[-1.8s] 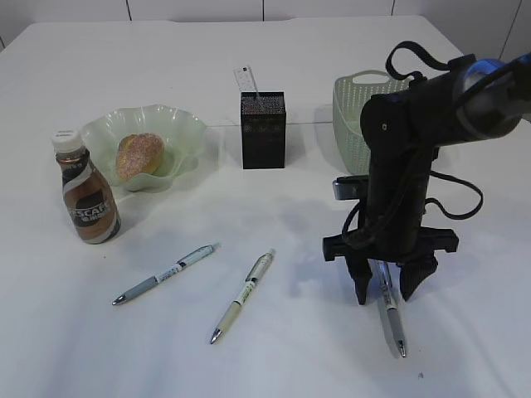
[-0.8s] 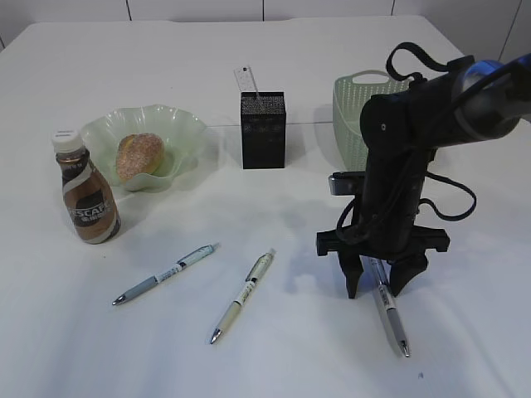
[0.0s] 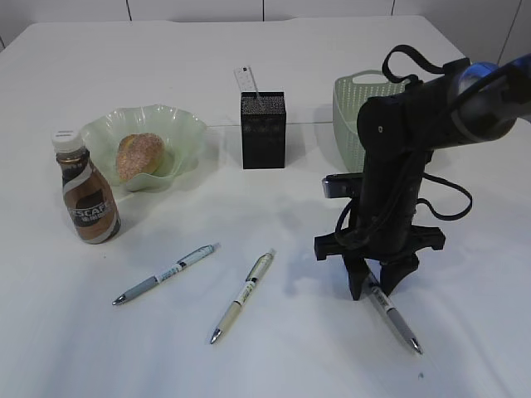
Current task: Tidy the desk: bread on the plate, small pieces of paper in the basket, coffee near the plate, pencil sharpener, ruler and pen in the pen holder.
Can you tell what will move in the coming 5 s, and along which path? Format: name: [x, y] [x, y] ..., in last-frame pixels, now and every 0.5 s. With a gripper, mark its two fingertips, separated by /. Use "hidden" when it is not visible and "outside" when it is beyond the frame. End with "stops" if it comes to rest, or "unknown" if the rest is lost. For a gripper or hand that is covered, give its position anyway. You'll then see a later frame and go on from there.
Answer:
grey-grip pen: [387, 305] [384, 307] [384, 310] [370, 275] [335, 201] [305, 122] [278, 50] [266, 45] [260, 63] [258, 74] [258, 75]
robot's right gripper: [358, 297]/[387, 294] [366, 296]/[378, 295] [374, 305]/[385, 303] [359, 271]/[370, 269] [325, 193]/[335, 192] [288, 103]/[297, 103] [276, 31]/[285, 31] [262, 31]/[270, 30] [256, 50]/[264, 48] [256, 71]/[264, 69] [256, 71]/[264, 69]

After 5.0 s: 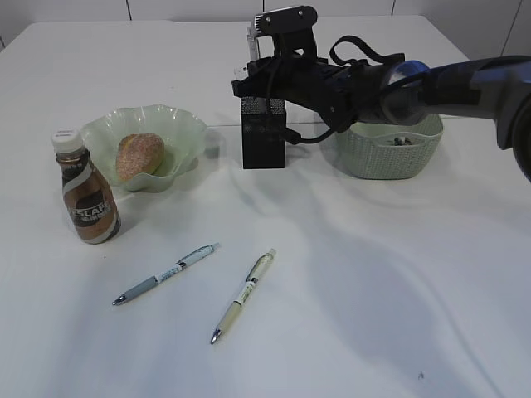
grey-grip pen: [258, 75] [259, 105] [257, 113] [256, 118] stops
robot's right gripper: [256, 71]/[264, 69] [254, 78]/[269, 74] [260, 79]/[277, 74] [290, 36]/[311, 32] [321, 48]/[346, 47] [279, 74]/[306, 75] [249, 80]/[279, 87] [249, 166]/[283, 175] [240, 240]/[274, 246] [237, 271]/[269, 278] [224, 281]/[255, 291]

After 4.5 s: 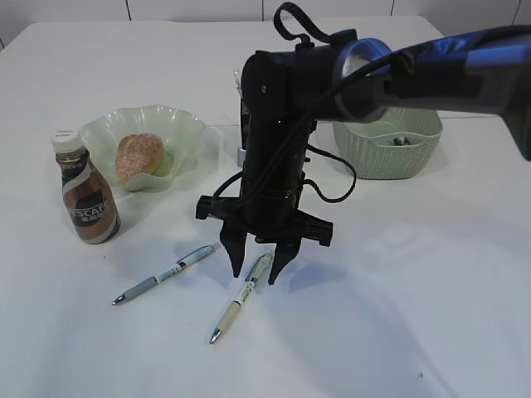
cream pen: [243, 296] [243, 296] [243, 296] [243, 296] [243, 296] [243, 296] [243, 296] [243, 296] [248, 299] [261, 308] [257, 273]
robot's right gripper: [237, 271]/[269, 278] [224, 281]/[255, 291] [228, 273]/[258, 283] [231, 275]/[260, 285] [239, 276]/[269, 285] [243, 273]/[273, 283] [241, 270]/[270, 279] [242, 276]/[271, 286] [253, 281]/[264, 285] [260, 292]/[270, 292] [260, 271]/[269, 270]

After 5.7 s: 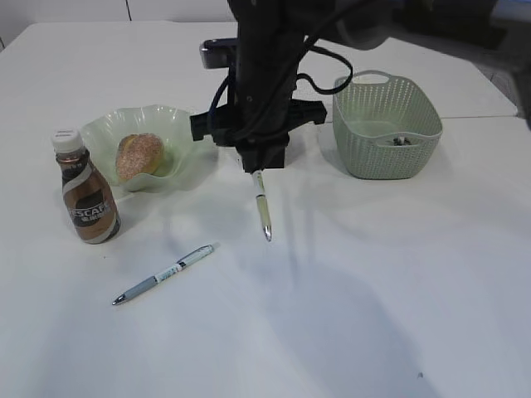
cream pen: [260, 189] [272, 121] [261, 75] [276, 62] [268, 39] [262, 52] [260, 61] [259, 65] [261, 86] [262, 119] [262, 119]
robot's right gripper: [249, 166]/[258, 165] [262, 97]/[272, 94] [248, 46]/[258, 43] [267, 39]/[275, 36] [268, 8]/[276, 6] [259, 33]/[266, 31] [258, 49]/[264, 47] [259, 50]/[265, 48] [254, 63]/[270, 57] [271, 45]/[293, 39] [327, 50]/[353, 43]

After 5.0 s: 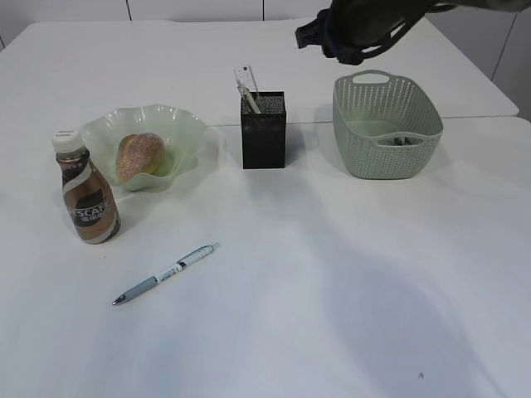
robot's left gripper: outside outside/[3, 33] [9, 131]/[42, 144] [97, 183]/[122, 200] [139, 229]/[158, 247] [164, 261]/[182, 277] [171, 272]/[188, 288] [173, 273]/[190, 289] [170, 269]/[181, 282] [174, 273]/[177, 277] [174, 271]/[177, 274]
robot's right gripper: [319, 49]/[344, 42] [353, 68]/[383, 60] [327, 53]/[358, 50] outside outside outside outside stops

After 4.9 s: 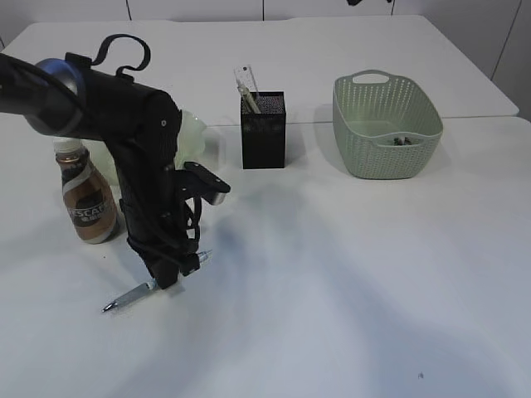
light blue pen: [158, 281] [197, 212] [215, 157] [236, 94] [261, 21] [271, 15] [279, 18] [281, 32] [277, 43] [273, 53] [273, 63]
robot's left gripper: [168, 281]/[172, 285] [206, 213]/[210, 215] [226, 151]/[230, 153] [247, 95]/[251, 97] outside/[279, 2] outside [294, 9]/[298, 10] [295, 18]/[300, 19] [288, 40]/[293, 41] [285, 49]/[289, 50] [285, 59]/[290, 60]
robot's right gripper: outside outside outside [453, 11]/[485, 3] [459, 7]/outside [461, 5]/outside [463, 3]/outside stops

